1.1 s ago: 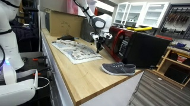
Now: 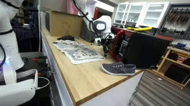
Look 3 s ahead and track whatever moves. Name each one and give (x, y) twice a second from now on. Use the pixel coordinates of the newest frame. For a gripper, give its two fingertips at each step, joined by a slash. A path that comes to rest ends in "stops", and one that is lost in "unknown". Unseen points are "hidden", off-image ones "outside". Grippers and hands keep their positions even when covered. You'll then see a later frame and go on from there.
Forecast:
gripper: (106, 56)/(106, 56) (106, 52)/(105, 51) (96, 41)/(93, 39) (91, 34)/(88, 32) (88, 29)/(85, 28) (86, 24)/(83, 23) (87, 19)/(83, 19)

